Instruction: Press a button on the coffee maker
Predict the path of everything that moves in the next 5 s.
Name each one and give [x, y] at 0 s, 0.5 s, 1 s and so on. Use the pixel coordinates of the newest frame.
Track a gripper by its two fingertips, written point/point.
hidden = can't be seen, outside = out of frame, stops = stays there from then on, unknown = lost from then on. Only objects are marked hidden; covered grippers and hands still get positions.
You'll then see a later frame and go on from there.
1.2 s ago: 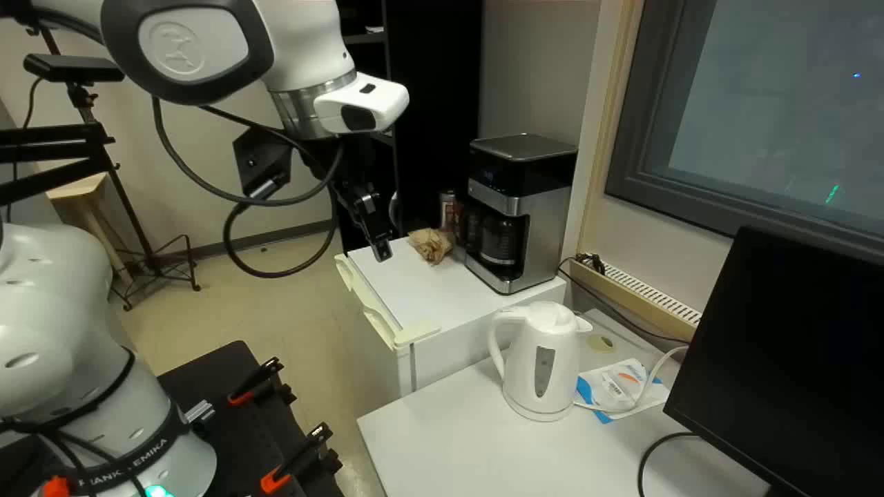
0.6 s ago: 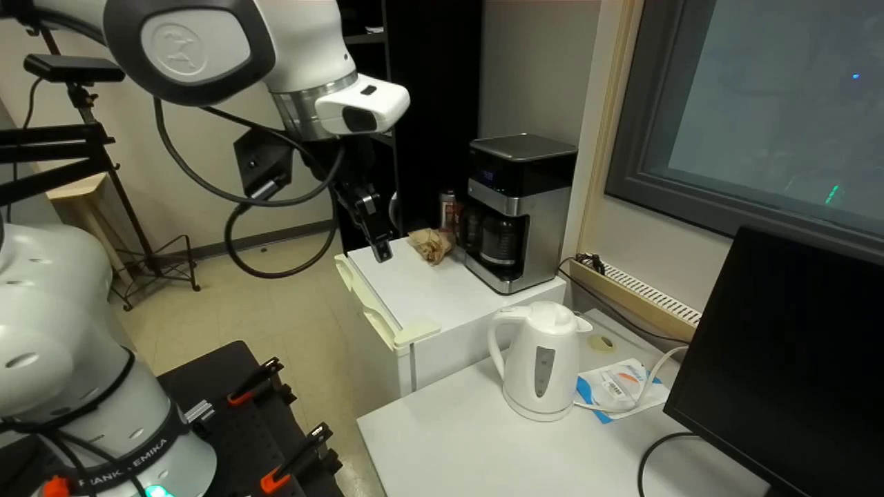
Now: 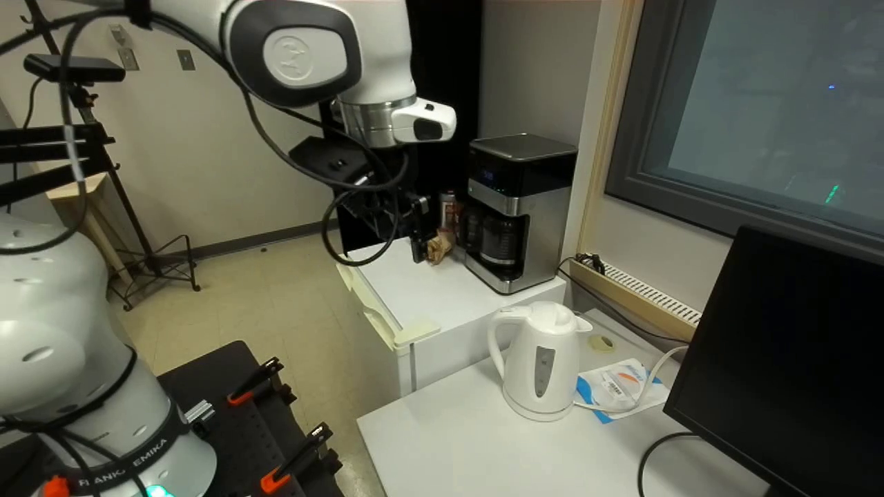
gripper: [421, 260]/[388, 238] [470, 261]/[427, 252] [491, 259]/[465, 262] [502, 254]/[502, 254] [502, 236]/[502, 236] [493, 222]/[493, 223] [493, 212]/[493, 213] [491, 206]/[490, 206] [491, 202]/[491, 202] stops

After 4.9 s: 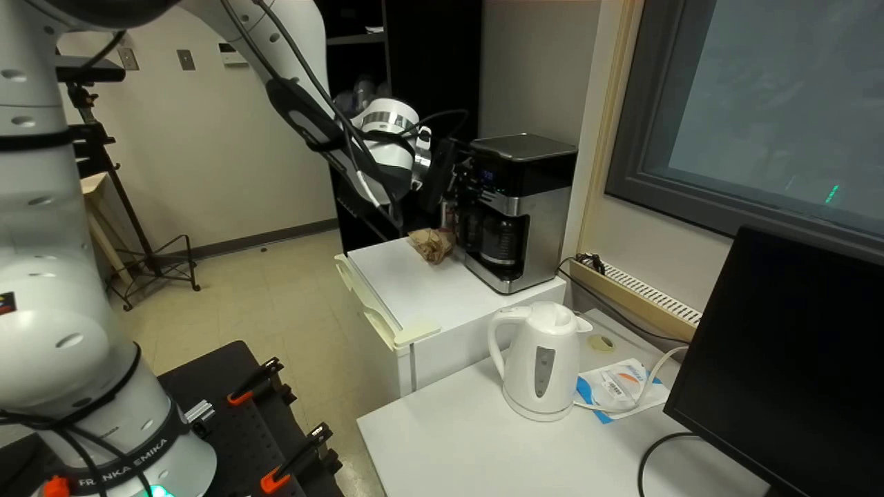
gripper: [493, 196]/[493, 196] [496, 198]/[496, 198] [498, 197]/[498, 197] [499, 196]/[498, 196] [497, 197]/[497, 197] [486, 201]/[485, 202] [469, 204]/[468, 205] [454, 202]/[454, 202] [450, 199]/[449, 200] [446, 221]/[446, 221] [431, 253]/[431, 253]

